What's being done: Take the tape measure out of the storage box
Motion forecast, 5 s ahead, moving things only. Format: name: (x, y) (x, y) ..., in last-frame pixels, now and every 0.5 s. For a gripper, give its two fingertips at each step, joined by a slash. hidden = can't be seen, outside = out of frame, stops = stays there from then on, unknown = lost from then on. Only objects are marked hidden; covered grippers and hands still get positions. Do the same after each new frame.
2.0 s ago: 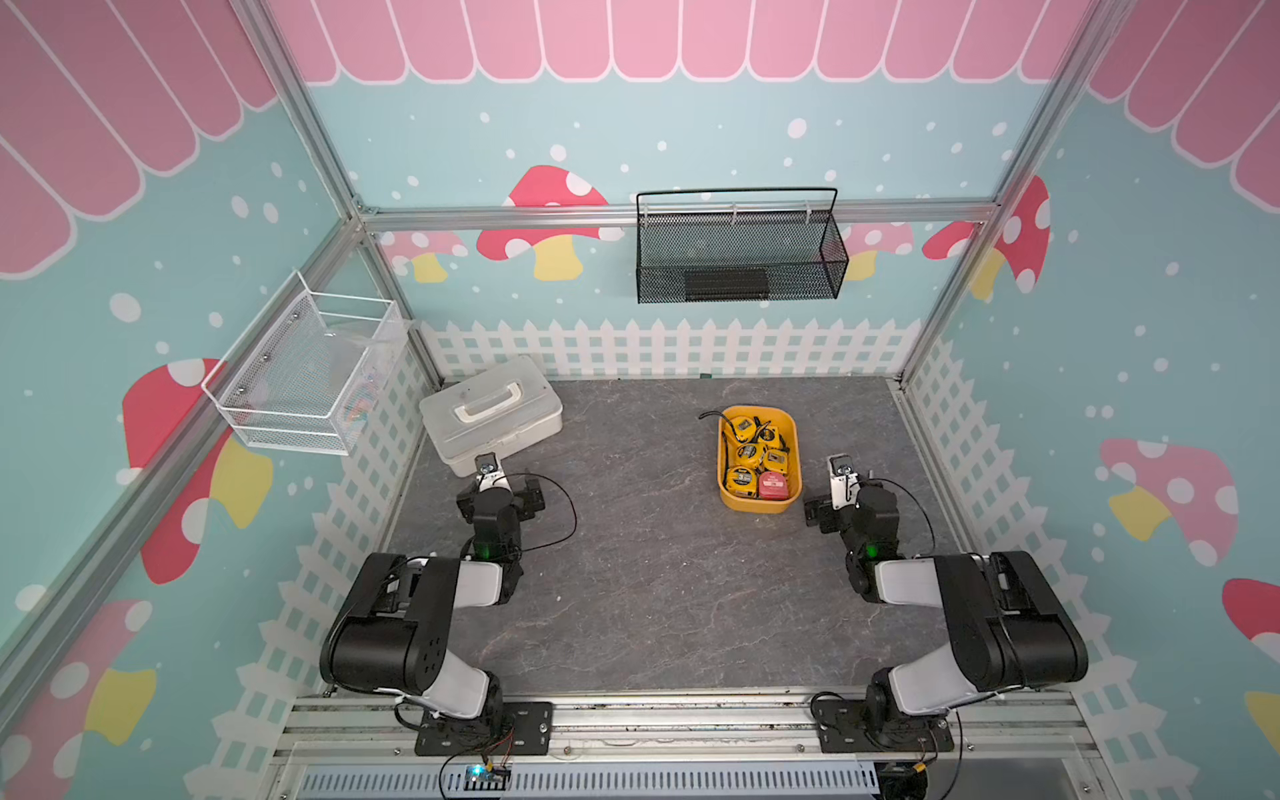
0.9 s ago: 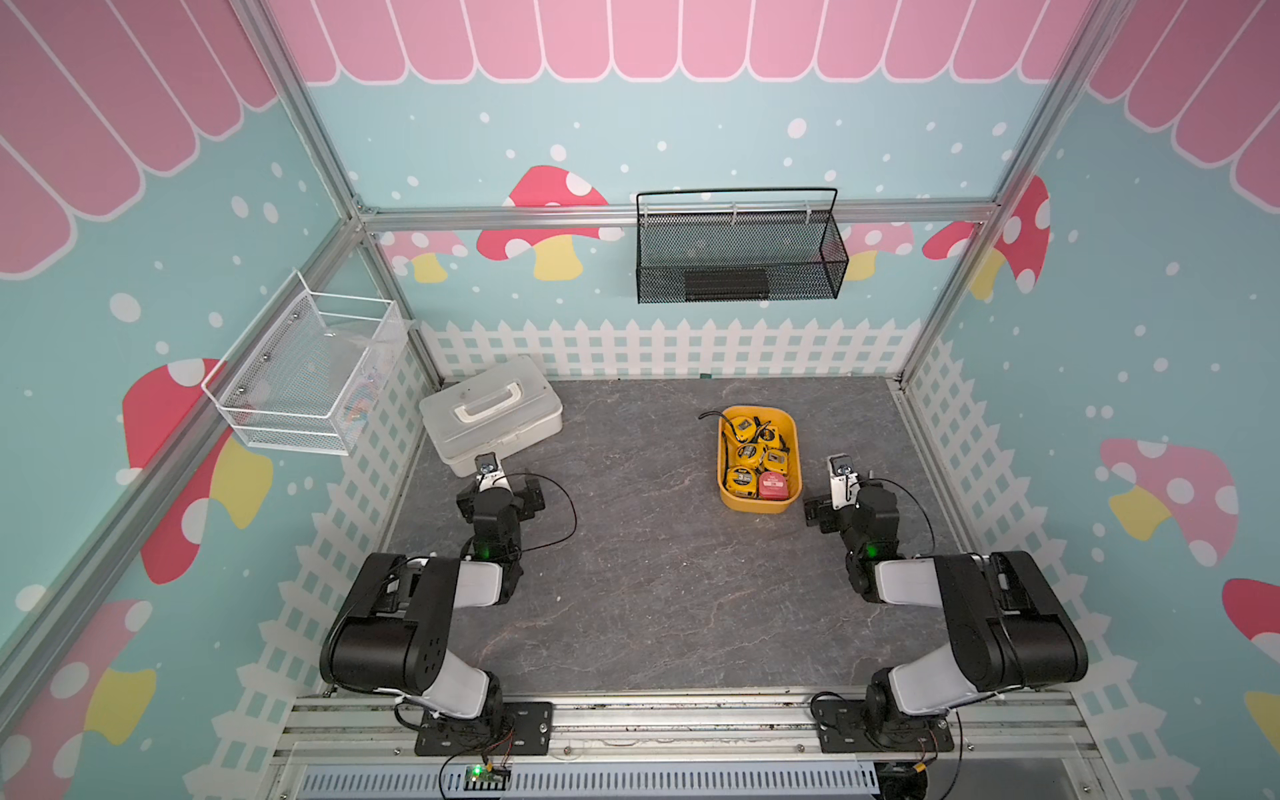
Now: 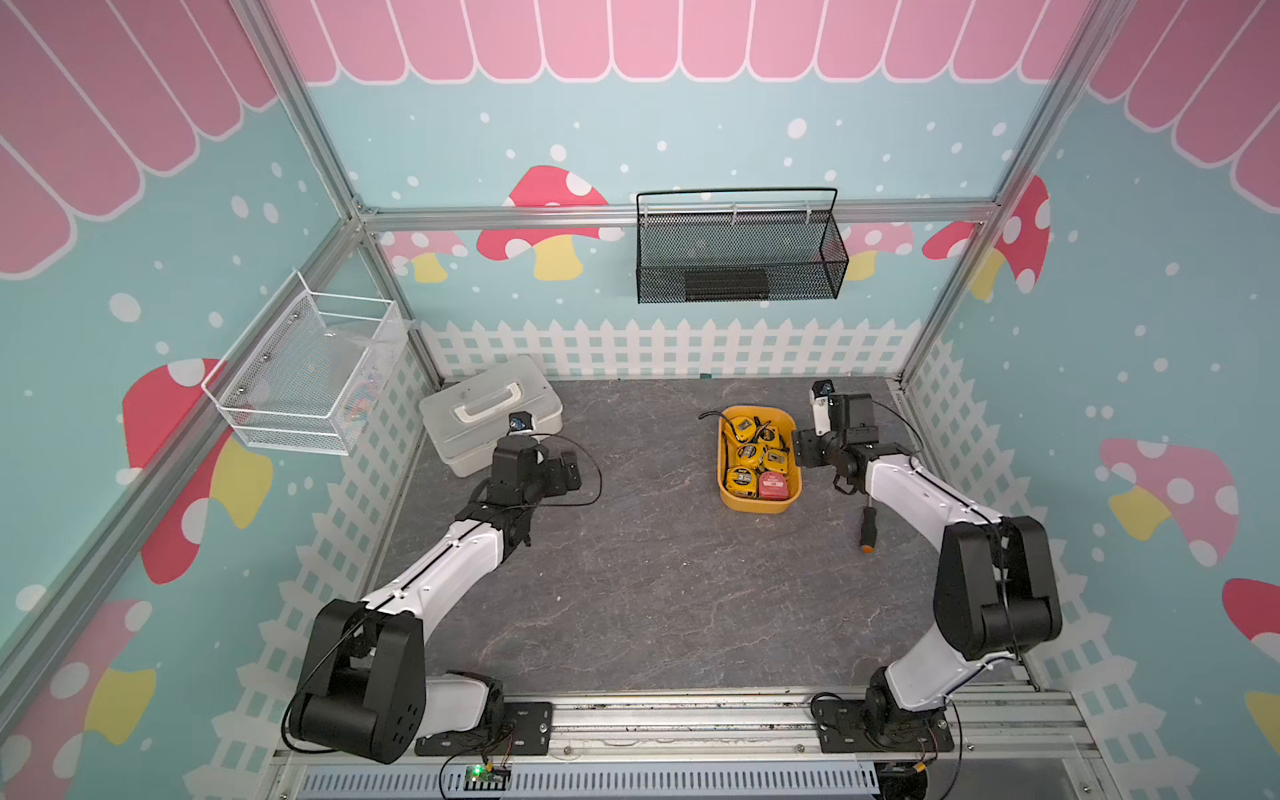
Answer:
yellow storage box: (758, 458) (758, 458) (754, 464) (719, 488) (681, 524) (676, 535) (670, 540) stops
yellow tape measure: (744, 426) (744, 426) (734, 434) (695, 460) (653, 495) (649, 505) stops
yellow tape measure: (748, 454) (748, 454) (742, 460) (707, 488) (669, 526) (664, 537) (659, 541) stops
yellow tape measure: (768, 436) (768, 436) (758, 440) (721, 461) (683, 494) (678, 505) stops
yellow tape measure: (776, 460) (776, 460) (770, 462) (736, 484) (699, 520) (694, 531) (690, 537) stops
yellow tape measure: (742, 480) (742, 480) (740, 488) (710, 519) (673, 558) (664, 571) (657, 576) (646, 580) stops
pink tape measure: (774, 484) (774, 484) (772, 488) (740, 512) (703, 550) (697, 563) (691, 569) (682, 576) stops
robot's left gripper: (526, 462)/(574, 456) (546, 477)/(590, 473) (546, 478)/(590, 472) (545, 484)/(588, 474) (546, 487)/(588, 476) (552, 486)/(593, 476) (553, 482)/(595, 472) (552, 483)/(595, 474) (524, 457)/(571, 445) (506, 446)/(554, 430) (509, 454)/(556, 437)
robot's right gripper: (796, 441)/(835, 435) (790, 461)/(803, 460) (789, 468)/(793, 467) (754, 489)/(757, 488) (720, 524)/(724, 524) (713, 542)/(718, 542) (708, 560)/(720, 559) (701, 554)/(714, 550) (666, 510)/(692, 492) (639, 521)/(665, 498) (635, 523)/(661, 500)

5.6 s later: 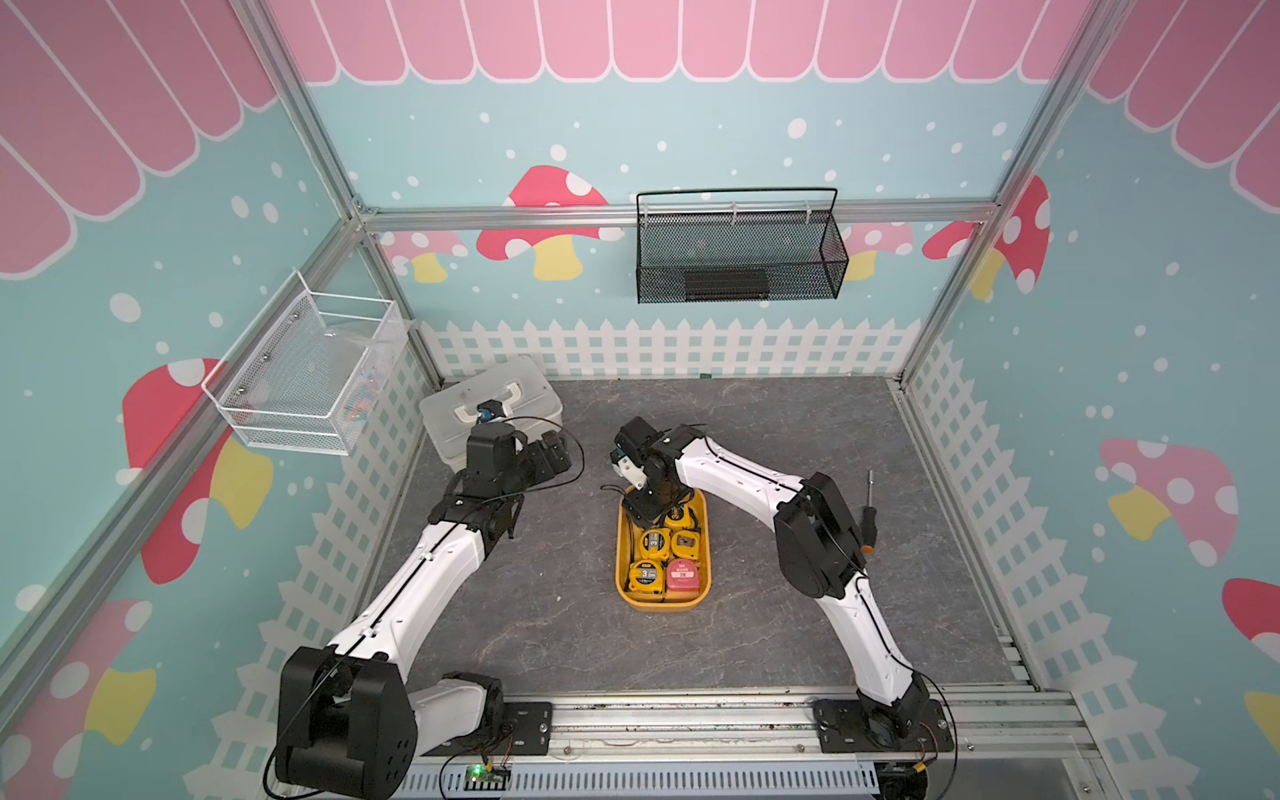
yellow tape measure: (646, 510) (646, 510) (646, 507) (656, 485) (696, 460) (766, 474) (789, 494) stops
robot's left gripper: (519, 456)/(563, 439) (521, 458)/(565, 440) (520, 459)/(564, 441) (520, 460)/(564, 443) (527, 459)/(571, 444) (541, 464)/(584, 450) (559, 474)/(601, 461) (576, 476)/(616, 465) (589, 478)/(630, 470) (599, 486)/(637, 482) (637, 511)/(674, 514)
robot's right gripper: (638, 522)/(663, 501) (640, 519)/(660, 503) (638, 519)/(658, 503) (638, 494)/(659, 479) (693, 462)/(716, 451) (756, 479)/(780, 473) (781, 502)/(805, 498) (780, 504)/(804, 501) (779, 506)/(810, 503) (782, 474)/(824, 471) (777, 486)/(818, 484)

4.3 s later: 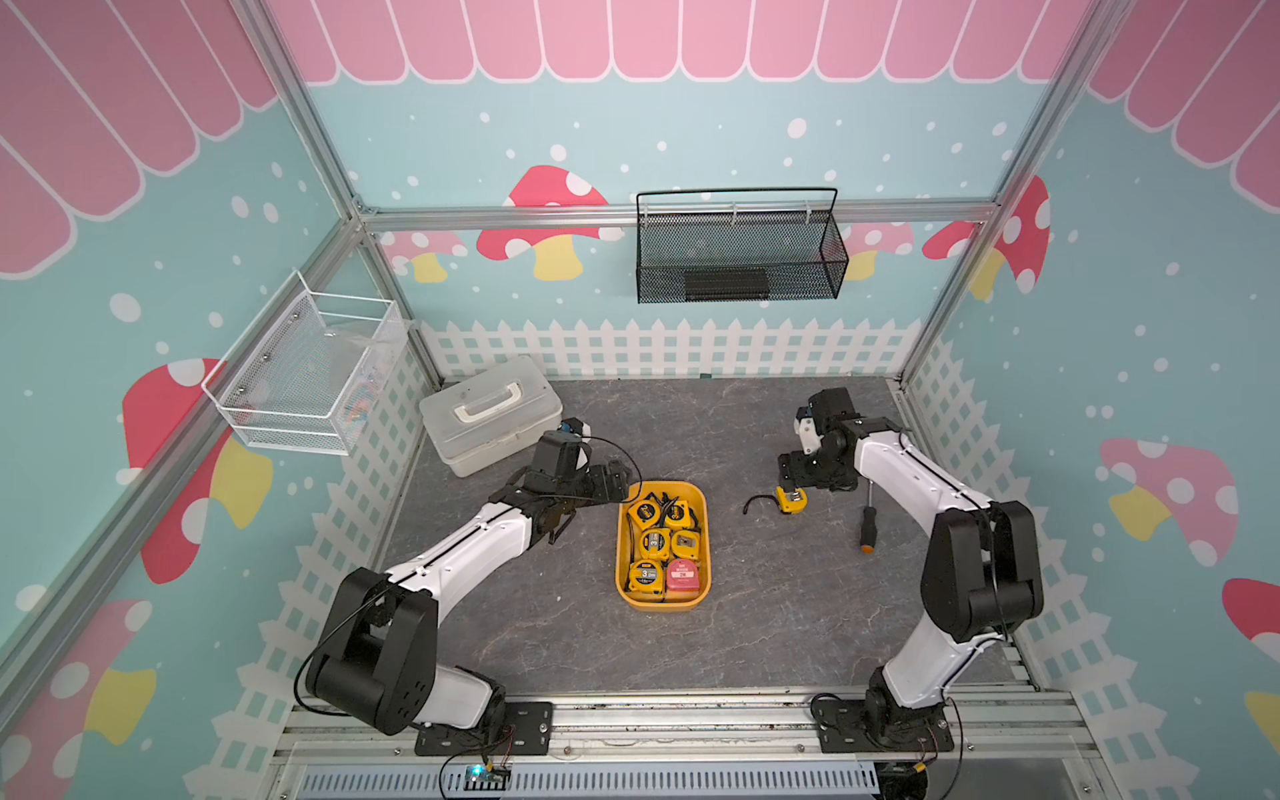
yellow tape measure: (652, 544) (652, 544) (652, 544) (652, 544) (652, 544) (652, 544) (652, 544) (652, 544) (652, 542) (651, 523) (638, 485)
robot's left gripper: (589, 482)/(631, 475) (628, 493)/(664, 495) (637, 530)/(675, 534) (640, 539)/(677, 542) (642, 543)/(670, 546) (640, 545)/(673, 549) (636, 545)/(667, 550) (635, 546)/(667, 553) (637, 546)/(666, 553) (644, 521)/(673, 528) (624, 483)/(653, 488)

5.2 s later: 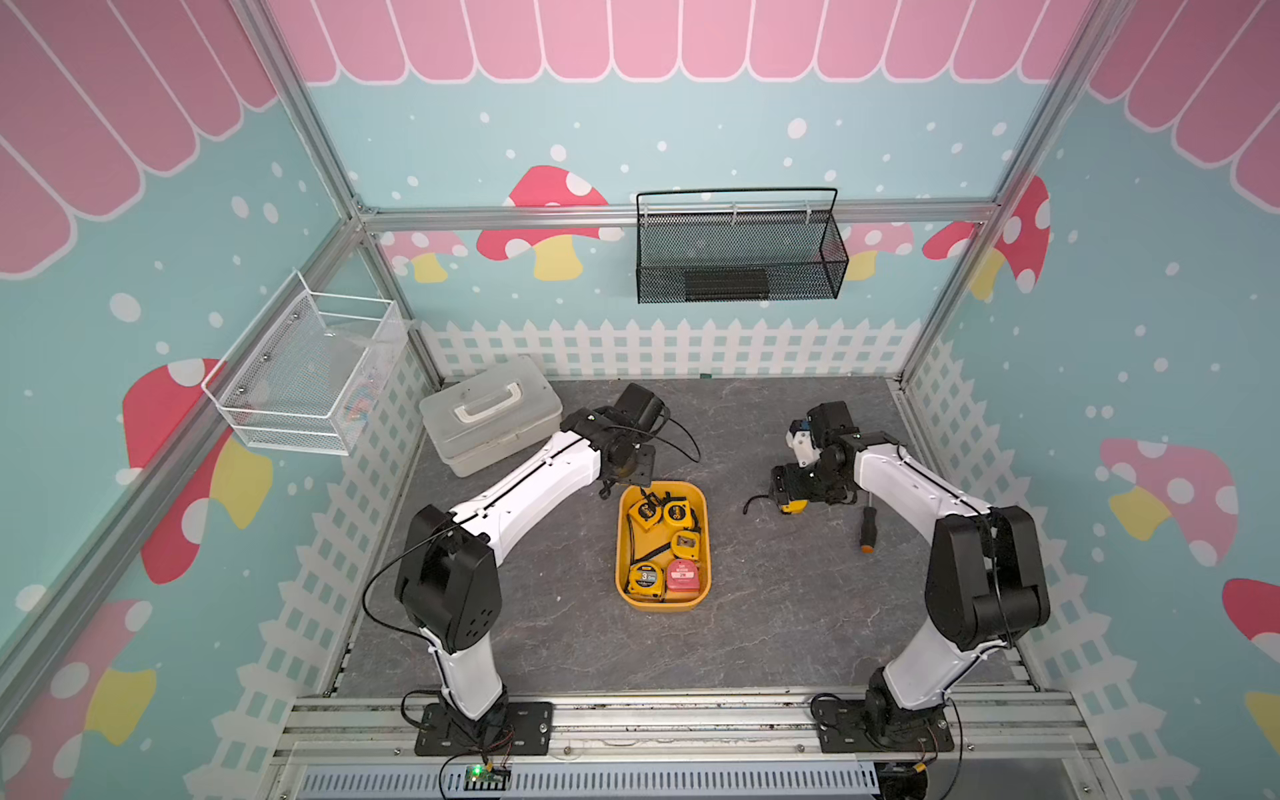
yellow tape measure: (628, 468) (564, 452) (538, 476) (534, 490) (538, 497) stops
robot's left gripper: (612, 467)/(642, 471) (544, 448)/(576, 449) (524, 476)/(554, 473) (521, 490)/(549, 485) (525, 499)/(552, 494) (523, 505)/(556, 499) (514, 481)/(552, 474) (512, 497)/(550, 486) stops
robot's right gripper: (772, 495)/(811, 493) (772, 493)/(812, 491) (772, 494)/(812, 492) (773, 495)/(812, 493) (773, 495)/(812, 493) (773, 495)/(812, 493) (750, 485)/(789, 474) (679, 505)/(706, 483) (663, 522)/(692, 501) stops

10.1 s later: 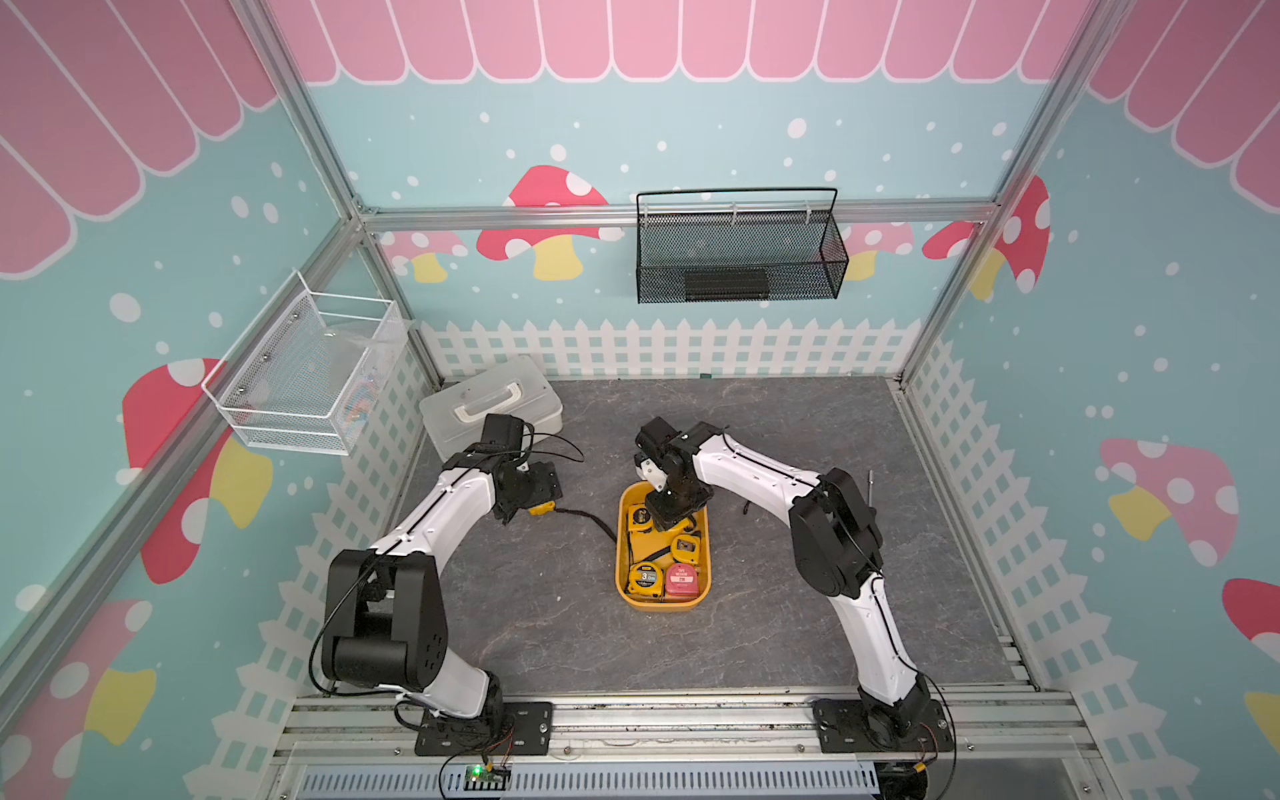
yellow tape measure: (672, 514) (693, 489) (726, 462) (771, 459) (799, 474) (815, 487) stops
robot's left gripper: (520, 502)/(558, 489) (520, 502)/(558, 489) (520, 501)/(557, 488) (520, 499)/(558, 485) (525, 500)/(563, 485) (527, 500)/(564, 486) (526, 501)/(565, 486) (533, 503)/(571, 489) (569, 504)/(608, 497) (627, 500)/(667, 502) (639, 510)/(678, 513)
robot's right gripper: (660, 526)/(681, 513) (671, 494)/(692, 483) (710, 464)/(732, 454) (756, 459)/(779, 452) (796, 476)/(819, 470) (803, 487)/(826, 483) (803, 488)/(826, 484) (803, 488)/(827, 484) (804, 484)/(838, 478) stops

